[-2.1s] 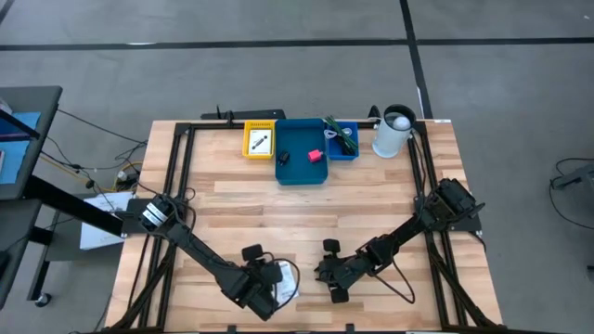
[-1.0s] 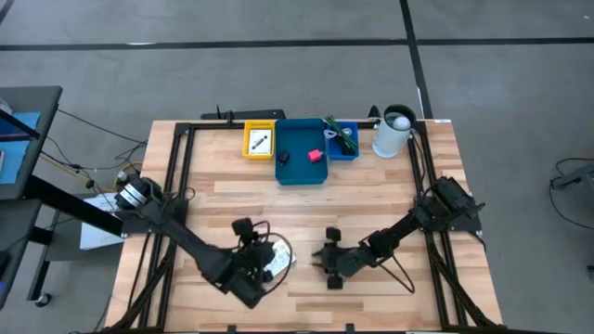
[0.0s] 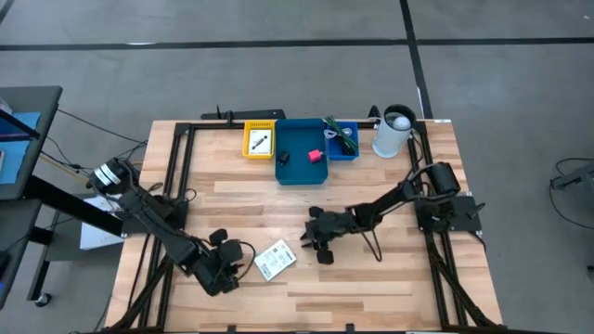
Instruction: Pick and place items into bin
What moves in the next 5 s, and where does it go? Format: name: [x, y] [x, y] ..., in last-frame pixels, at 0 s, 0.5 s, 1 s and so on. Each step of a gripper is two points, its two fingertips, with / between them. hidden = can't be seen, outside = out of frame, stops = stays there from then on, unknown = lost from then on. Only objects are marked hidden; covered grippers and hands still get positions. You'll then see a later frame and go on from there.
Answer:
flat white product box: [275, 260] [275, 260] [278, 259] [282, 259] [285, 258] [286, 258] [289, 259] [295, 258] stops
robot's left gripper: [243, 257]/[245, 265] [245, 253]/[246, 261] [256, 254]/[256, 262] [262, 253]/[263, 261] [270, 252]/[270, 260] [272, 250]/[272, 258] [277, 252]/[277, 260] [281, 248]/[281, 256] stops

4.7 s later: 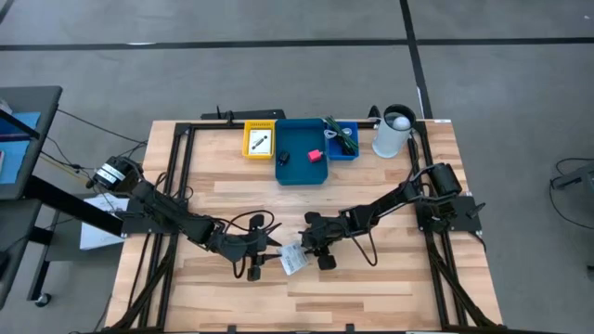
flat white product box: [296, 256] [295, 256] [284, 261] [266, 270] [266, 270] [266, 270] [260, 276] [254, 282] [249, 286] stops
robot's left gripper: [282, 244]/[282, 252] [283, 244]/[283, 253] [290, 230]/[291, 238] [287, 235]/[288, 243] [259, 255]/[260, 263] [246, 262]/[246, 270] [247, 268]/[248, 276] [248, 267]/[248, 275] [238, 278]/[237, 286] [226, 280]/[226, 289] [226, 298]/[227, 306]
robot's right gripper: [302, 252]/[301, 245] [301, 252]/[299, 245] [285, 249]/[283, 242] [287, 255]/[285, 248] [294, 263]/[291, 253] [291, 268]/[288, 256] [283, 270]/[280, 259] [281, 264]/[279, 259] [281, 264]/[280, 259] [283, 268]/[281, 260] [284, 272]/[280, 260]

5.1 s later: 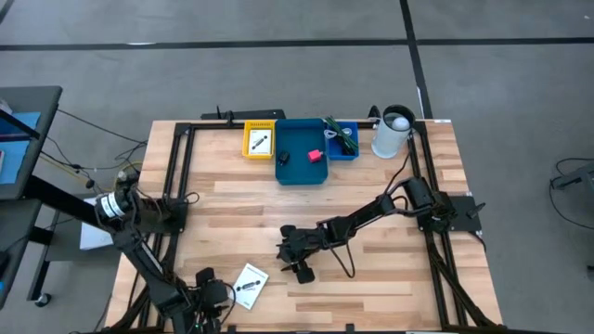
robot's left gripper: [227, 298]/[229, 306] [227, 296]/[229, 304] [226, 294]/[228, 303] [221, 295]/[223, 303] [223, 289]/[225, 297] [228, 286]/[229, 295] [230, 286]/[231, 296] stops
robot's right gripper: [284, 272]/[280, 260] [281, 270]/[277, 258] [280, 271]/[276, 259] [280, 270]/[276, 259] [279, 271]/[275, 259] [278, 273]/[274, 261] [276, 276]/[271, 265] [268, 285]/[263, 274] stops

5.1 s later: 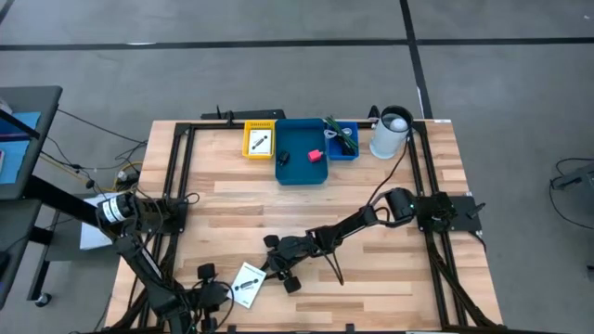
flat white product box: [246, 285] [246, 285] [248, 280] [250, 275] [251, 272] [250, 269] [247, 264] [248, 263] [253, 259] [251, 247] [249, 241]
robot's left gripper: [234, 288]/[234, 293] [235, 287]/[236, 291] [237, 285]/[237, 290] [239, 279]/[240, 283] [241, 274]/[242, 279] [241, 272]/[242, 277] [242, 266]/[243, 270] [245, 261]/[246, 266] [246, 258]/[248, 262] [250, 256]/[252, 260] [243, 252]/[244, 254]
robot's right gripper: [265, 283]/[262, 276] [264, 281]/[261, 275] [263, 279]/[260, 272] [265, 273]/[262, 266] [266, 269]/[263, 262] [266, 269]/[263, 262] [258, 265]/[255, 258] [261, 266]/[257, 258] [264, 274]/[260, 267] [265, 269]/[262, 262] [268, 264]/[265, 258]

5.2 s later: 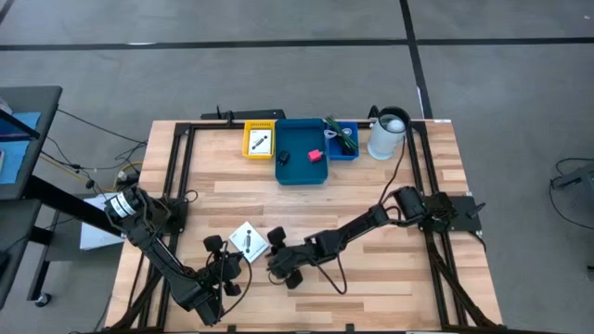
robot's left gripper: [242, 251]/[242, 252] [239, 246]/[241, 249] [237, 242]/[240, 249] [239, 238]/[242, 245] [240, 240]/[243, 246] [240, 242]/[243, 248] [240, 243]/[243, 250] [237, 242]/[240, 248] [239, 244]/[241, 250] [239, 244]/[241, 250] [227, 238]/[231, 244]
robot's right gripper: [268, 260]/[265, 254] [267, 251]/[265, 244] [265, 245]/[262, 239] [267, 245]/[264, 239] [263, 247]/[263, 246] [262, 250]/[262, 250] [278, 241]/[278, 241] [270, 244]/[270, 244] [261, 241]/[261, 241] [265, 244]/[265, 244] [265, 245]/[265, 245]

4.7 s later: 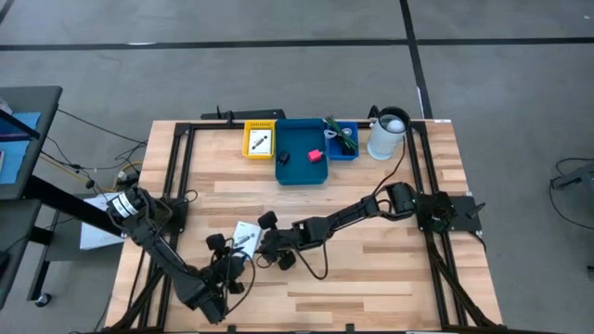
robot's left gripper: [243, 246]/[245, 253] [220, 239]/[223, 245] [217, 241]/[222, 247] [220, 238]/[224, 243] [224, 231]/[227, 236] stops
robot's right gripper: [265, 244]/[265, 244] [264, 247]/[264, 247] [262, 254]/[262, 254] [262, 250]/[262, 250] [258, 248]/[258, 248] [253, 242]/[253, 242] [258, 242]/[258, 242] [253, 246]/[253, 246] [253, 241]/[253, 241] stops

